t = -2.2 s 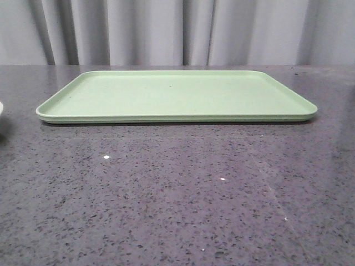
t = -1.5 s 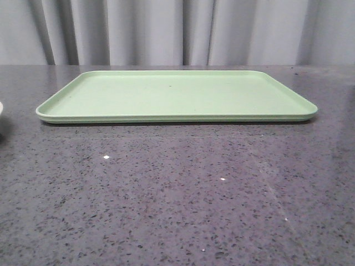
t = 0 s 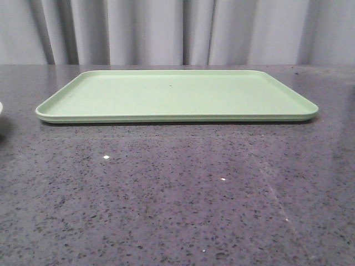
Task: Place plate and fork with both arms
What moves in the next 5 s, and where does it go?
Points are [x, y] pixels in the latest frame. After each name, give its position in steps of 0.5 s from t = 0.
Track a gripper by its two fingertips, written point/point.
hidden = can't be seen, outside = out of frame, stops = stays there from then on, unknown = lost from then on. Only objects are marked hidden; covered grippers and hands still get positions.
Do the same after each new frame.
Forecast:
pale pink plate: [0, 110] [0, 110] [0, 110] [0, 110] [0, 110] [0, 110] [0, 110] hidden [0, 109] [0, 80] [26, 34]

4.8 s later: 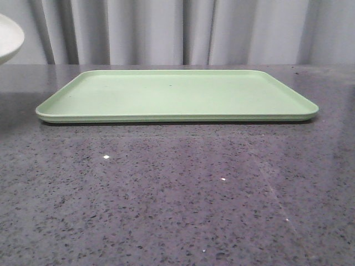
pale pink plate: [0, 38] [64, 29] [146, 38] [151, 66] [155, 90] stops
yellow plastic fork: hidden [86, 29] [166, 35] [170, 64] [175, 89] stops
light blue plastic spoon: hidden [60, 27] [143, 37] [149, 65] [153, 88] stops
robot's left gripper: outside outside/[1, 28] [93, 51]/[95, 50] [101, 80]/[102, 79] [95, 85]/[110, 75] [84, 56]/[101, 45] outside outside outside stops
robot's right gripper: outside outside outside outside outside outside outside [320, 10]/[349, 15] [212, 44]/[240, 46] [181, 87]/[208, 90] [176, 98]/[204, 103]

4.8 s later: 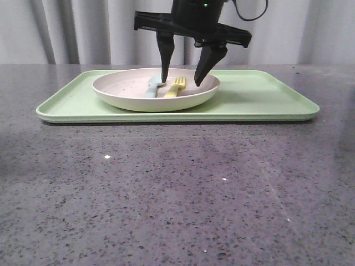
yellow plastic fork: [175, 89] [178, 88] [182, 86] [197, 70] [229, 50] [245, 74] [241, 93] [240, 96] stops
robot's right gripper: [176, 91]/[205, 96] [175, 104]/[203, 108] [185, 105]/[190, 105] [198, 83]/[203, 84] [233, 59]/[238, 60] [250, 97]/[255, 97] [246, 97]/[262, 97] [253, 77]/[270, 77] [307, 48]/[328, 50] outside outside

